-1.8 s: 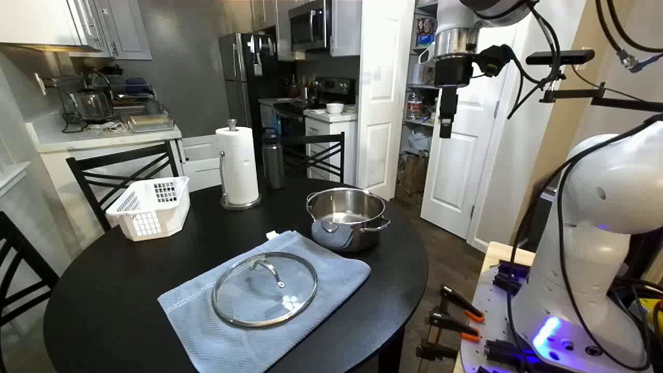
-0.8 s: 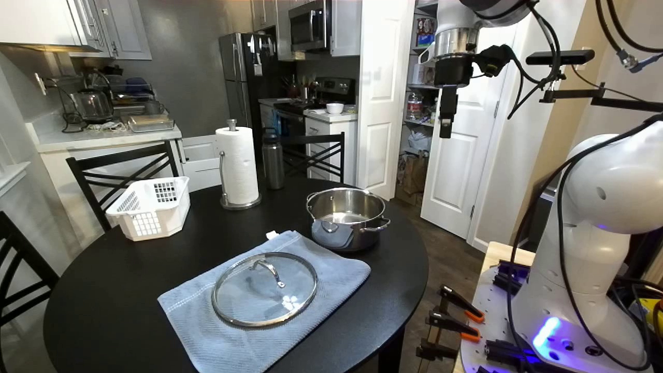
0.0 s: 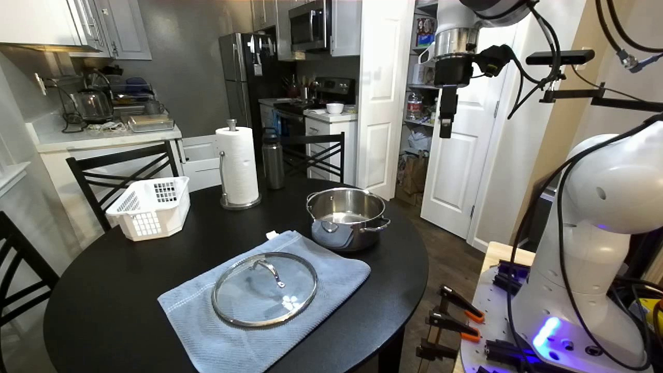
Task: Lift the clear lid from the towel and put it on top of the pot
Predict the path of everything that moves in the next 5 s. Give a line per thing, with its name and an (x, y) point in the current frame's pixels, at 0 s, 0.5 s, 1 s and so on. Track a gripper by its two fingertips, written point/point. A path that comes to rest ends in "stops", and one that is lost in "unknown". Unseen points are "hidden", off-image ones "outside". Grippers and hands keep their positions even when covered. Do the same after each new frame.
gripper: (447, 138)/(445, 138) (444, 138)/(442, 138) (382, 132)/(374, 136) (346, 150)/(335, 158) (348, 148)/(336, 155) (327, 171)/(305, 181) (309, 203)/(282, 213) (299, 220)/(272, 236) (276, 232)/(247, 248) (274, 251)/(249, 270) (280, 255)/(258, 276)

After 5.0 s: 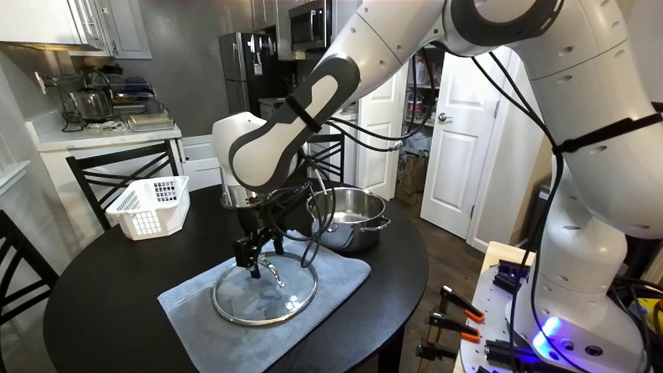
clear glass lid: (265, 288) (265, 288) (266, 288) (267, 286) (271, 282) (273, 259) (298, 215) (323, 196) (341, 201) (347, 202) (349, 201)
gripper: (280, 255)/(258, 276) (276, 253)/(253, 273) (272, 261)/(254, 276) (272, 269)/(265, 274) (274, 267)/(271, 269) (276, 242)/(273, 244) (300, 199)/(297, 200) (325, 184)/(322, 185) (343, 191)/(341, 192) (351, 195)/(348, 195) (350, 193)/(347, 193)

